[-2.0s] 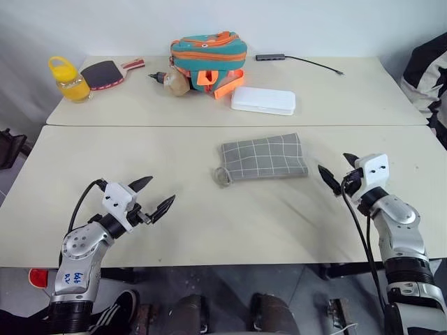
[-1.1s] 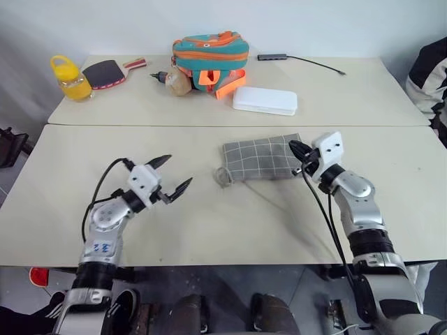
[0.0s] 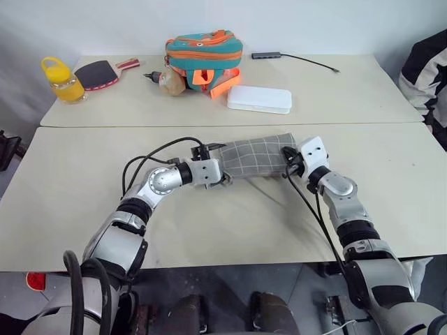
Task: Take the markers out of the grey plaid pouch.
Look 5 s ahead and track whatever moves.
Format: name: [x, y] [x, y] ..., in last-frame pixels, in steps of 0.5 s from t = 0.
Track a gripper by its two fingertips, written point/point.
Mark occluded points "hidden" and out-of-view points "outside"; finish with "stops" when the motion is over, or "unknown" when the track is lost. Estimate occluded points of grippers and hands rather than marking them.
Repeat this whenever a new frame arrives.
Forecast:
grey plaid pouch: [258, 156] [256, 153] [256, 157] [258, 164] [260, 167] [260, 164] [256, 169] [257, 170] [260, 174] [262, 177] [264, 179]
left gripper: [227, 145]/[230, 176] [233, 158]/[231, 163] [229, 161]/[227, 165] [230, 160]/[229, 175] [219, 155]/[225, 180] [200, 160]/[211, 183] [219, 161]/[225, 182] [227, 169]/[225, 174] [230, 174]/[227, 179] [233, 179]/[230, 185] [235, 181]/[231, 187]
right gripper: [281, 149]/[285, 146] [279, 147]/[282, 144] [258, 184]/[265, 156] [259, 180]/[258, 164] [261, 176]/[256, 167] [265, 173]/[261, 164] [261, 179]/[256, 170] [259, 180]/[256, 170] [253, 185]/[255, 170] [247, 191]/[253, 170] [235, 201]/[241, 183]

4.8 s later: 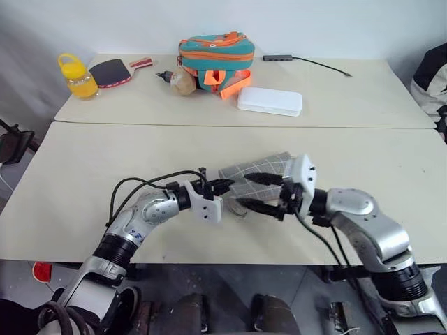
grey plaid pouch: [263, 179] [265, 180] [265, 179] [263, 176] [261, 173] [262, 172] [260, 172] [253, 172] [244, 174] [237, 175] [237, 174]
left gripper: [235, 181]/[230, 187] [235, 180]/[231, 186] [234, 179]/[230, 185] [233, 177]/[229, 183] [232, 174]/[229, 181] [232, 174]/[229, 180] [230, 174]/[227, 180] [222, 177]/[218, 183] [210, 179]/[207, 185] [199, 179]/[196, 185] [197, 178]/[194, 185]
right gripper: [235, 200]/[244, 176] [234, 203]/[237, 193] [234, 207]/[236, 197] [248, 211]/[253, 195] [243, 206]/[254, 196] [230, 200]/[235, 192] [234, 209]/[237, 204] [248, 202]/[250, 199] [269, 192]/[271, 189] [286, 187]/[290, 182] [282, 175]/[289, 162]

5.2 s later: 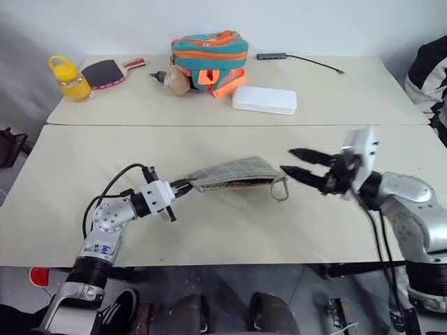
grey plaid pouch: [237, 174] [242, 177] [242, 175] [244, 175] [249, 177] [251, 179] [264, 181] [277, 186] [271, 181] [271, 178] [264, 168]
left gripper: [198, 179]/[194, 185] [205, 177]/[202, 183] [205, 177]/[202, 183] [209, 178]/[206, 183] [213, 176]/[210, 182] [214, 175]/[212, 181] [224, 185]/[223, 190] [237, 198]/[237, 200] [236, 195]/[236, 198] [233, 191]/[234, 194] [226, 184]/[227, 186]
right gripper: [280, 166]/[288, 151] [242, 193]/[247, 189] [250, 184]/[252, 180] [244, 183]/[246, 179] [243, 185]/[248, 176] [241, 185]/[253, 170] [250, 188]/[256, 175] [261, 195]/[260, 181] [254, 189]/[254, 177] [252, 184]/[252, 179] [256, 175]/[257, 170]

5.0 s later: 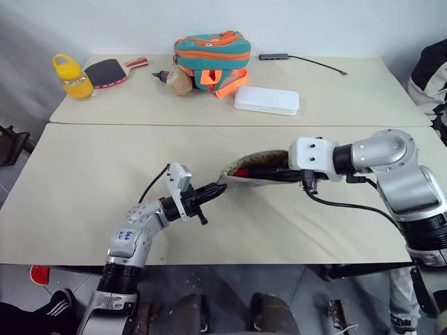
grey plaid pouch: [264, 168] [231, 158] [229, 156] [232, 157] [241, 161] [252, 171] [258, 178] [255, 176] stops
black marker with red cap: [261, 173] [257, 147] [306, 134] [302, 163] [301, 166] [301, 166] [301, 166] [301, 166] hidden hidden hidden
left gripper: [226, 184]/[227, 186] [201, 173]/[203, 175] [195, 173]/[197, 175] [199, 174]/[201, 177] [207, 177]/[209, 180] [219, 185]/[220, 187] [227, 194]/[227, 197] [225, 191]/[226, 194] stops
right gripper: [256, 175]/[257, 170] [272, 156]/[275, 144] [313, 145]/[318, 137] [306, 145]/[315, 132] [281, 129]/[292, 111] [238, 173]/[238, 167] [243, 184]/[241, 177] [241, 183]/[240, 175] stops

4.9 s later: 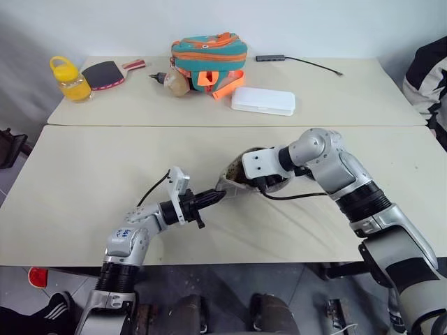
grey plaid pouch: [254, 174] [255, 177] [258, 180] [261, 190] [262, 190] [263, 191] [263, 188] [264, 186] [256, 174] [238, 154] [204, 146]
green highlighter: hidden hidden hidden hidden hidden hidden hidden [272, 188] [256, 170] [253, 136] [282, 171]
left gripper: [226, 190]/[226, 193] [226, 189]/[227, 192] [225, 193]/[226, 196] [225, 201]/[226, 204] [226, 199]/[226, 202] [226, 198]/[227, 200] [227, 196]/[228, 199] [227, 193]/[228, 195] [222, 182]/[223, 185] [204, 165]/[205, 168] [167, 154]/[169, 159]
right gripper: [240, 184]/[240, 172] [237, 185]/[235, 177] [244, 187]/[242, 179] [249, 196]/[248, 184] [248, 196]/[248, 185] [247, 197]/[248, 187] [249, 195]/[249, 186] [263, 192]/[264, 184] [244, 176]/[246, 161] [240, 139]/[247, 120] [270, 175]/[274, 162]

